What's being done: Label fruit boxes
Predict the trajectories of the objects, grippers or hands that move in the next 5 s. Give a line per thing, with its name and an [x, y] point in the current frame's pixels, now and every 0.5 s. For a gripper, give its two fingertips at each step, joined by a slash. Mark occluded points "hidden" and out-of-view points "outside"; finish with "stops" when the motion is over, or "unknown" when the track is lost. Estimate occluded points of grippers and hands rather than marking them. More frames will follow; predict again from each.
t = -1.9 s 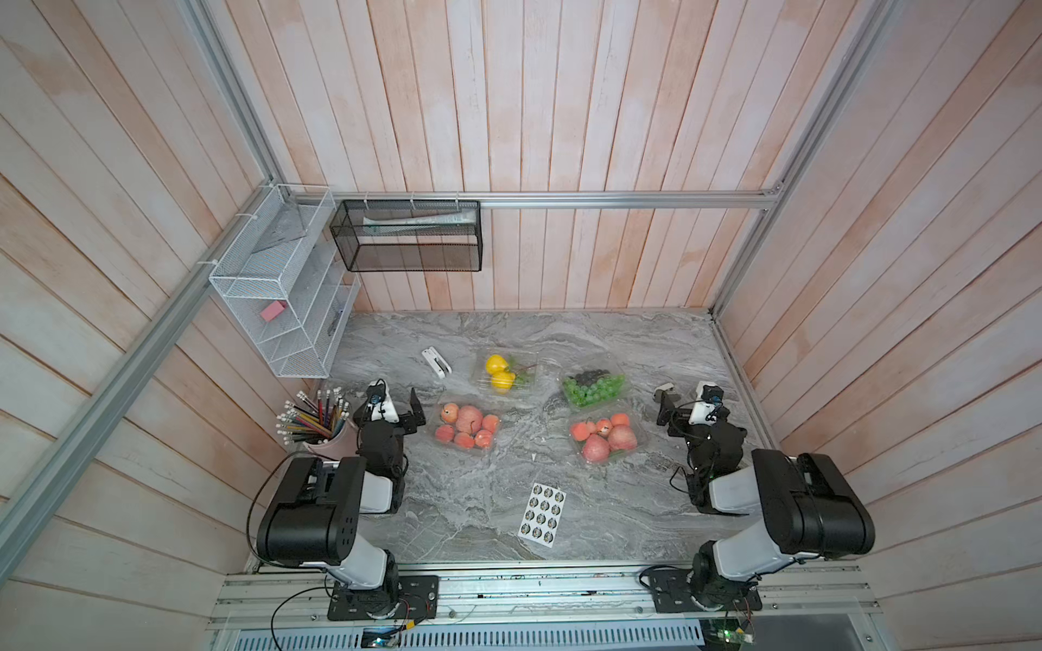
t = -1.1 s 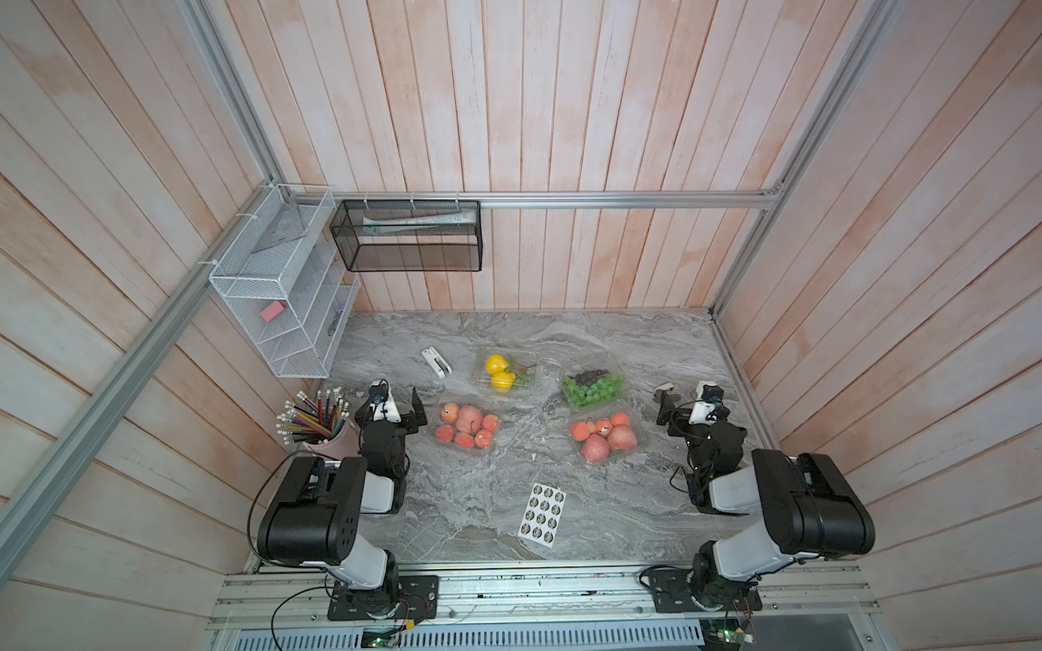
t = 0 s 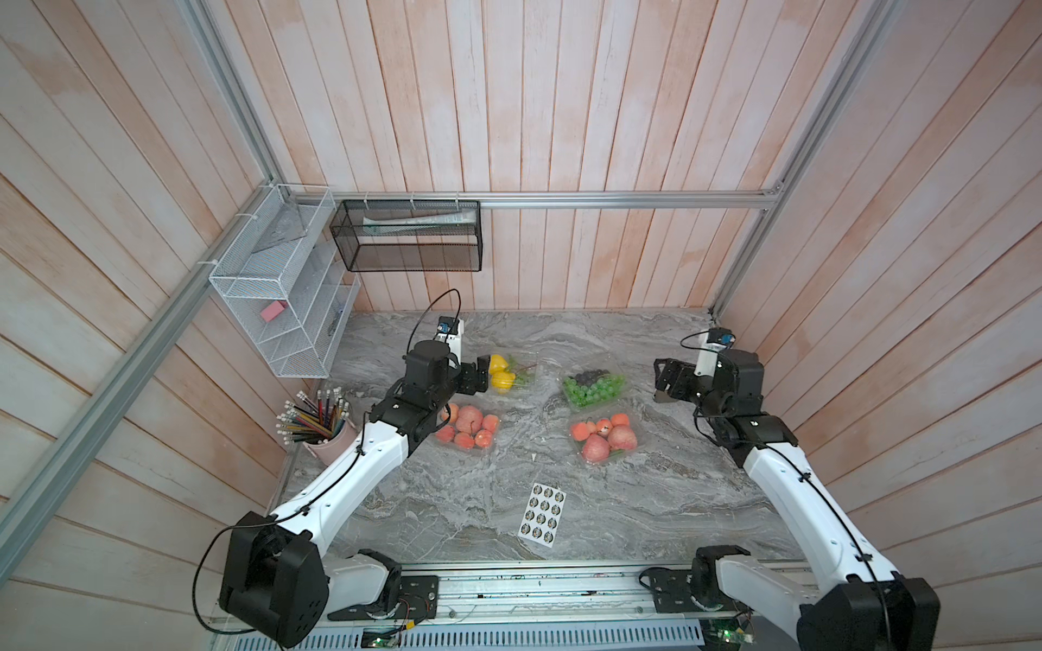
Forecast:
robot's left gripper: [449, 352]/[487, 357] [468, 407]/[503, 406] [461, 429]/[496, 426] [452, 437]/[486, 433] [452, 440]/[486, 436] [452, 441]/[486, 437] [451, 442]/[485, 438] [450, 444]/[484, 439] [447, 448]/[481, 443] [455, 442]/[485, 441] [476, 429]/[499, 437]
robot's right gripper: [659, 362]/[693, 370] [589, 421]/[618, 430] [540, 494]/[578, 504] [526, 503]/[564, 512] [524, 512]/[562, 516] [528, 514]/[559, 516] [529, 511]/[557, 512] [518, 506]/[554, 506] [526, 507]/[546, 507] [533, 505]/[547, 504] [536, 489]/[548, 488]

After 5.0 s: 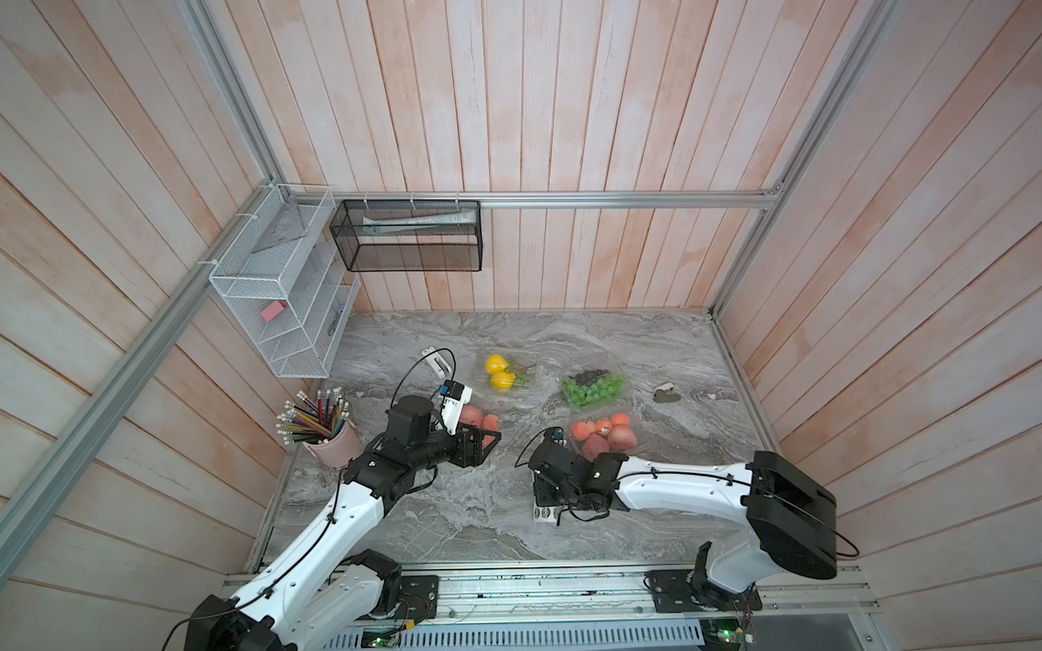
white sticker sheet: [547, 498] [546, 481] [546, 463] [545, 446] [549, 446] stops
robot's left gripper: [476, 429]/[499, 437] [512, 421]/[525, 439] [536, 420]/[543, 440] [545, 428]/[545, 428] [542, 440]/[542, 440] [542, 447]/[542, 447] [542, 447]/[542, 447] [542, 437]/[542, 454] [546, 436]/[546, 451] [548, 444]/[548, 444] [549, 442]/[549, 442]
robot's right gripper: [536, 489]/[548, 488] [547, 442]/[557, 439] [542, 439]/[551, 432] [539, 442]/[553, 428] [559, 459]/[574, 428] [559, 452]/[564, 427] [561, 447]/[562, 439] stops

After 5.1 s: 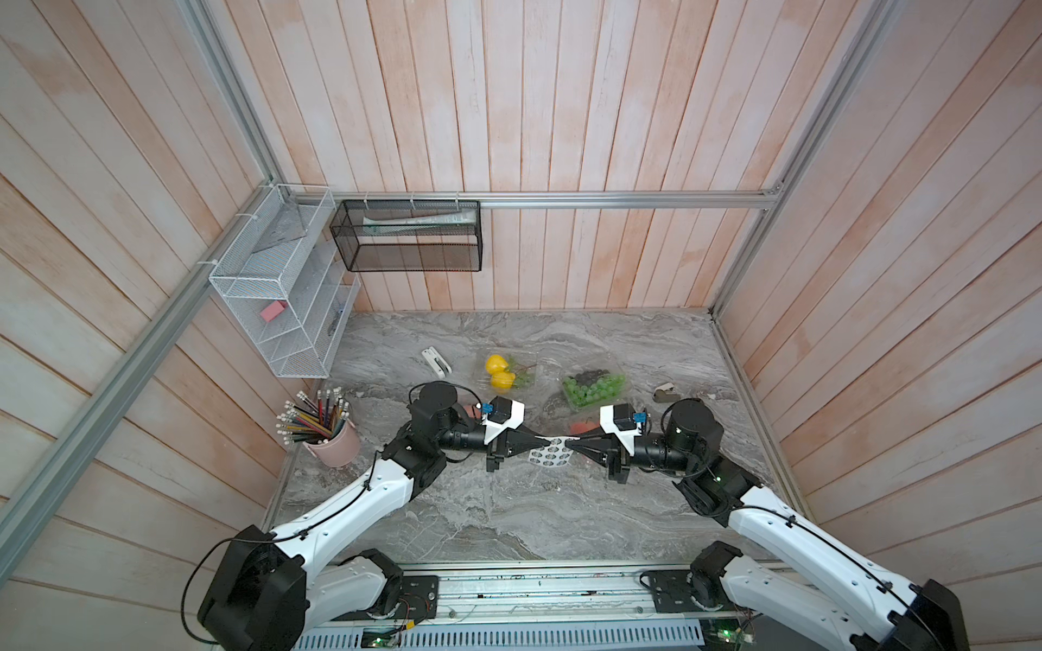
robot's right gripper: [566, 443]/[566, 440] [566, 443]/[566, 443] [565, 440]/[565, 439] [571, 438]/[571, 438] [571, 440]/[571, 440] [569, 439]/[569, 439] [577, 434]/[582, 419] [580, 440]/[583, 428] [568, 438]/[571, 427] stops

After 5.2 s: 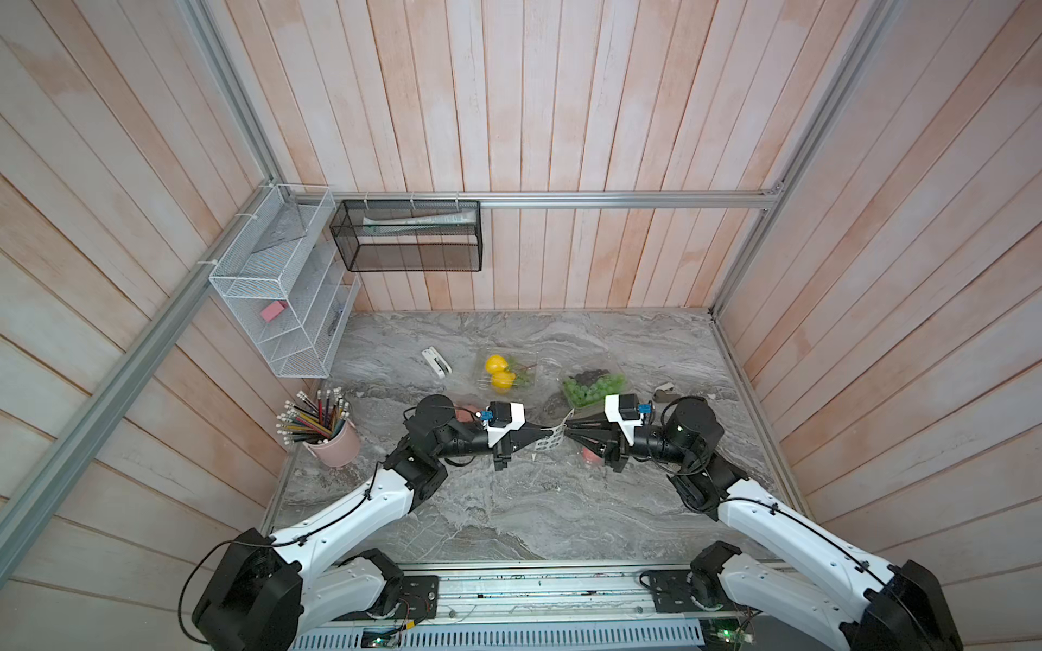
white sticker sheet: [550, 435] [552, 430] [552, 433] [550, 433] [543, 423] [536, 414] [528, 416] stops
robot's left gripper: [552, 431]/[552, 431] [552, 431]/[552, 431] [552, 429]/[552, 429] [551, 424]/[551, 424] [551, 421]/[551, 421] [541, 406]/[541, 406] [531, 405]/[531, 405] stops
robot's right gripper: [565, 431]/[566, 424] [565, 430]/[565, 426] [565, 428]/[565, 428] [565, 431]/[565, 431] [566, 433]/[566, 433] [568, 422]/[568, 422] [592, 410]/[592, 410] [607, 433]/[607, 433] stops

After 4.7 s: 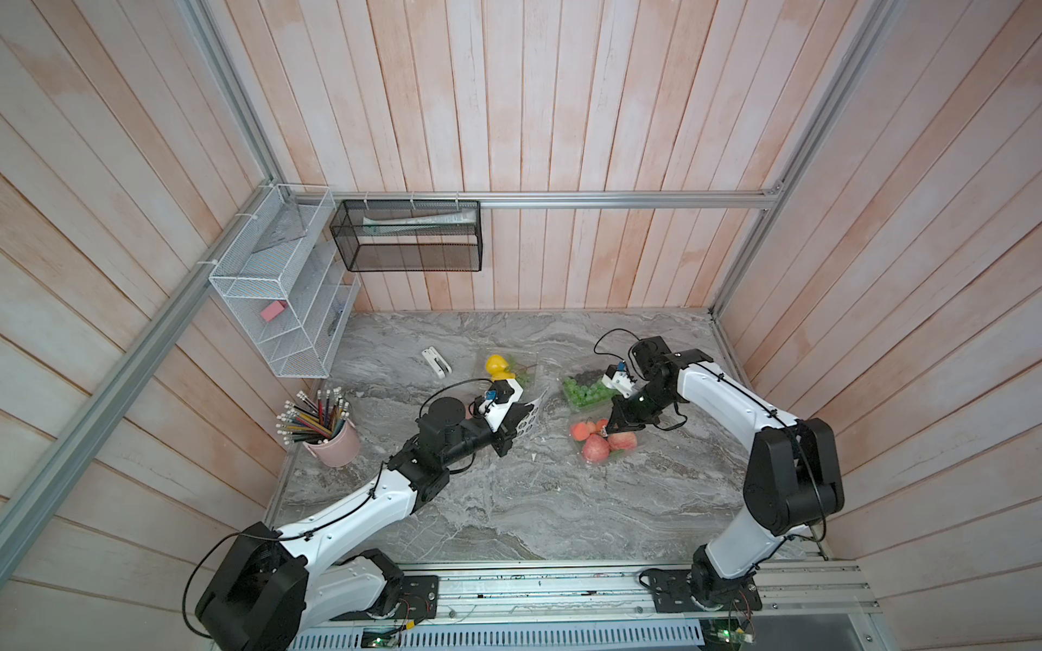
white sticker sheet: [527, 417] [527, 417] [534, 443] [532, 448] stops
robot's left gripper: [532, 406]/[532, 406] [532, 407]/[532, 407] [536, 429]/[536, 429] stops
robot's right gripper: [608, 431]/[608, 431] [610, 430]/[611, 430] [612, 429]/[612, 429] [612, 429]/[618, 429] [618, 413]/[619, 413] [610, 422]/[610, 422] stops

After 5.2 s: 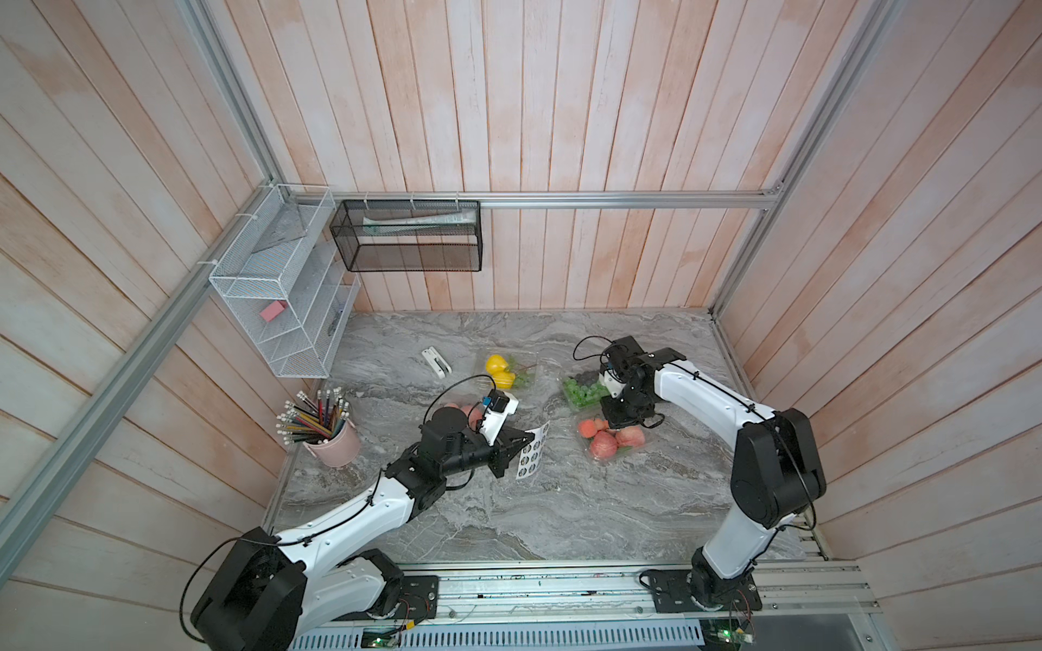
white sticker sheet: [531, 452] [531, 452] [540, 450] [548, 448] [557, 445] [565, 445] stops
robot's left gripper: [534, 436]/[534, 436] [534, 437]/[534, 437] [534, 436]/[534, 436] [541, 435]/[541, 435] [554, 433]/[554, 433] [558, 434]/[558, 434] [561, 434]/[561, 434] [562, 433]/[562, 433] [562, 425]/[563, 440] [562, 431]/[563, 435] [562, 434]/[562, 434]
robot's right gripper: [611, 426]/[618, 424] [618, 419]/[622, 418] [622, 428]/[623, 428] [620, 405]/[626, 404] [604, 421]/[610, 408] [590, 440]/[591, 421] [585, 444]/[583, 431] [581, 443]/[580, 438] [580, 436]/[580, 436] [580, 433]/[580, 433] [581, 434]/[580, 427]

